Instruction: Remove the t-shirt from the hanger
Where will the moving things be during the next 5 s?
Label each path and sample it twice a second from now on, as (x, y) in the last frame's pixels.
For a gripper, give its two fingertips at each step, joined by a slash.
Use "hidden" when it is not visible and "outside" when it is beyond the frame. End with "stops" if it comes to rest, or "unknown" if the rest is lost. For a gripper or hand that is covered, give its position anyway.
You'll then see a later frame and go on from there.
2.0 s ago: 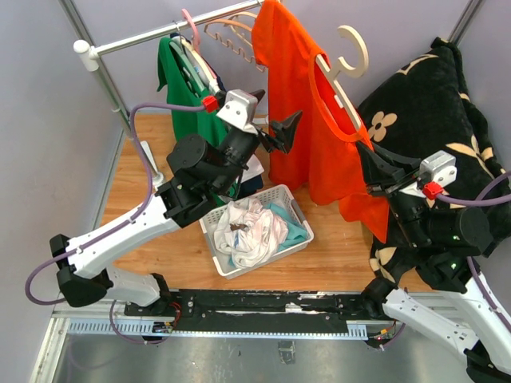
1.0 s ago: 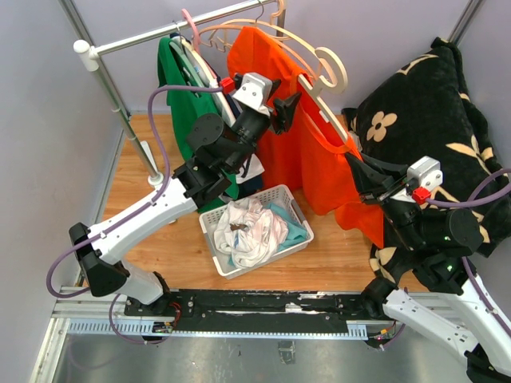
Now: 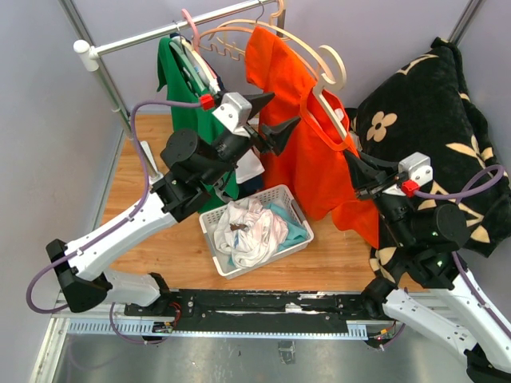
orange t-shirt: (309, 144) (307, 145) (305, 146) (304, 147) (301, 144) (298, 141) (295, 139) (292, 136) (289, 134) (286, 138) (277, 140)
cream plastic hanger: (312, 95) (307, 97) (302, 99) (301, 100) (293, 91) (284, 80) (275, 69) (272, 65) (270, 65) (269, 73) (266, 84)
robot's left gripper: (274, 94)/(300, 115) (287, 75)/(315, 101) (297, 74)/(323, 102) (308, 79)/(323, 95) (314, 86)/(317, 88) (298, 63)/(302, 66) (281, 48)/(285, 51) (277, 43)/(282, 45) (271, 42)/(276, 44) (260, 39)/(265, 41) (261, 50)/(266, 53)
robot's right gripper: (345, 148)/(347, 146) (341, 149)/(343, 147) (338, 150)/(341, 149) (338, 151)/(340, 149) (337, 152)/(341, 150) (338, 162)/(360, 148) (347, 166)/(366, 155) (353, 167)/(355, 167) (353, 174)/(354, 174) (355, 177)/(356, 177) (341, 179)/(364, 175)

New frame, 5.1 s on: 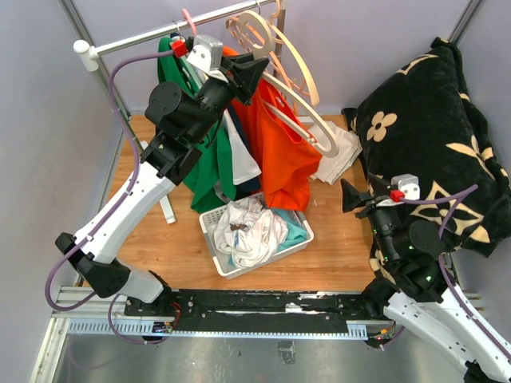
orange t-shirt: (274, 140) (269, 155) (270, 158) (269, 157) (268, 156) (267, 155) (267, 155) (268, 155) (269, 157) (275, 160) (275, 153)
cream plastic hanger: (265, 88) (271, 110) (277, 115) (280, 118) (283, 122) (285, 124) (284, 123) (284, 124) (285, 127) (289, 128) (294, 124)
robot's left gripper: (260, 54)/(265, 56) (264, 79)/(268, 81) (273, 84)/(277, 86) (284, 92)/(287, 95) (289, 96)/(293, 99) (292, 99)/(296, 102) (291, 94)/(295, 97) (292, 93)/(296, 96) (288, 88)/(304, 100) (271, 96)/(291, 112) (272, 114)/(291, 127)
robot's right gripper: (343, 178)/(367, 172) (347, 178)/(372, 164) (322, 174)/(343, 157) (317, 165)/(333, 152) (321, 160)/(331, 152) (322, 158)/(330, 152) (330, 158)/(336, 154) (330, 159)/(333, 157) (332, 160)/(334, 158) (334, 157)/(336, 156) (336, 153)/(339, 151)

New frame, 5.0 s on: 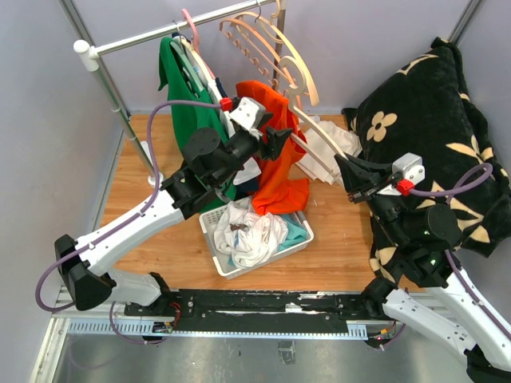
orange t-shirt: (275, 152) (275, 150) (274, 147) (272, 142) (270, 147) (266, 159) (266, 172) (264, 175) (261, 176) stops
cream plastic hanger: (294, 124) (295, 122) (306, 123) (326, 125) (338, 121) (319, 100) (281, 72) (262, 54) (242, 48) (234, 54) (232, 57)
navy t-shirt: (229, 130) (229, 130) (229, 130) (229, 130) (229, 130) (226, 130) (222, 130) (219, 130) stops
robot's left gripper: (272, 114)/(291, 127) (274, 111)/(289, 120) (278, 103)/(279, 104) (252, 68)/(252, 68) (259, 83)/(259, 83) (249, 124)/(250, 125) (248, 154)/(249, 154) (240, 161)/(241, 162) (235, 164)/(235, 165) (229, 166)/(230, 167) (229, 160)/(229, 160)
robot's right gripper: (337, 153)/(339, 151) (342, 156)/(345, 154) (354, 160)/(356, 158) (382, 172)/(385, 170) (389, 174)/(391, 173) (361, 146)/(363, 144) (315, 114)/(318, 113) (298, 89)/(300, 88) (278, 80)/(280, 79) (264, 80)/(266, 79) (260, 89)/(274, 83)

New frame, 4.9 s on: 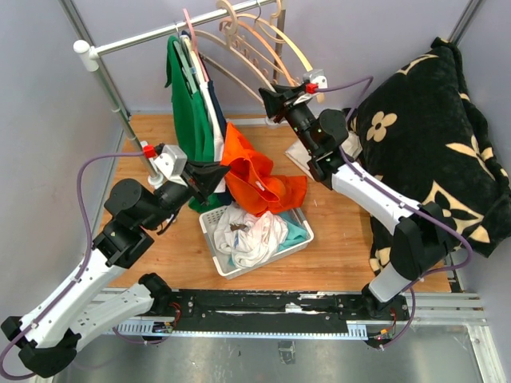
orange t-shirt: (258, 177) (255, 166) (251, 168) (246, 180) (241, 191) (243, 205) (247, 215) (251, 216) (253, 217) (256, 218) (257, 219)
navy t-shirt: (216, 130) (216, 130) (217, 130) (219, 130) (221, 129) (223, 129) (224, 128) stops
robot's left gripper: (229, 163)/(230, 164) (226, 130)/(227, 130) (208, 87)/(209, 88) (208, 90)/(209, 91) (231, 136)/(231, 136) (244, 166)/(245, 166) (257, 208)/(257, 209) (258, 226)/(258, 226) (272, 232)/(272, 233) (269, 223)/(274, 227) (260, 204)/(274, 214)
robot's right gripper: (262, 87)/(270, 84) (292, 84)/(314, 75) (334, 107)/(361, 99) (342, 121)/(369, 113) (343, 128)/(370, 121) (340, 136)/(366, 129) (338, 138)/(364, 131) (335, 139)/(360, 131) (334, 139)/(359, 132) stops

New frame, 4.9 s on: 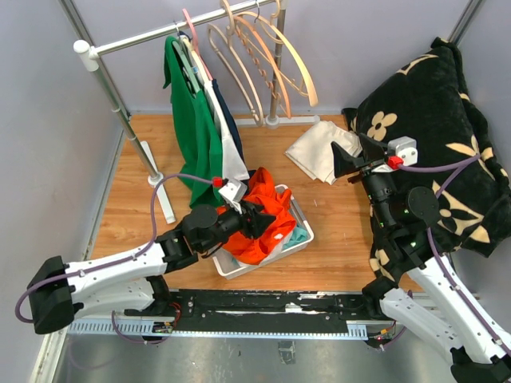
robot's left gripper: (263, 207)/(275, 215) (238, 193)/(260, 207) (216, 194)/(239, 205) (211, 195)/(234, 205) (209, 195)/(232, 204) (203, 197)/(226, 205) (198, 198)/(220, 205) stops
robot's right gripper: (334, 141)/(359, 133) (302, 134)/(323, 121) (275, 129)/(294, 113) (270, 130)/(290, 113) (261, 123)/(276, 110) (233, 116)/(245, 105) (225, 114)/(237, 104) (223, 108)/(236, 99) (220, 106)/(231, 99) (223, 97)/(226, 95) (231, 94)/(233, 93)

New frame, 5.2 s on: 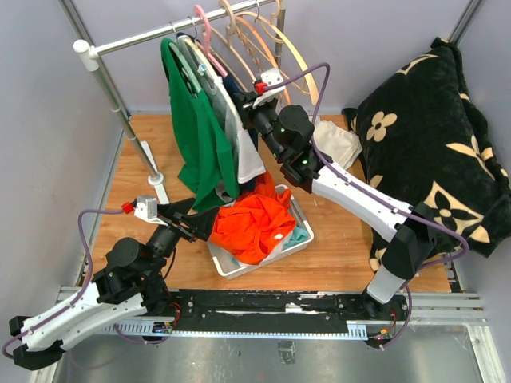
navy t-shirt: (238, 124) (241, 121) (257, 116) (271, 127) (276, 135) (280, 144) (283, 150) stops
pink plastic hanger: (212, 60) (216, 55) (244, 54) (268, 68) (273, 80) (278, 92) (280, 100) (278, 102) stops
robot's left gripper: (195, 198)/(217, 205) (196, 196)/(219, 202) (205, 167)/(232, 174) (224, 130)/(255, 139) (225, 79)/(262, 87) (243, 77)/(251, 79) (275, 92)/(275, 92) (258, 93)/(280, 113) (262, 82)/(286, 104) (270, 80)/(293, 103) (281, 82)/(295, 97)
robot's right gripper: (235, 93)/(237, 92) (244, 92)/(247, 91) (278, 102)/(281, 101) (315, 123)/(317, 121) (329, 146)/(331, 144) (333, 154)/(335, 152) (327, 150)/(330, 148) (324, 150)/(326, 148) stops

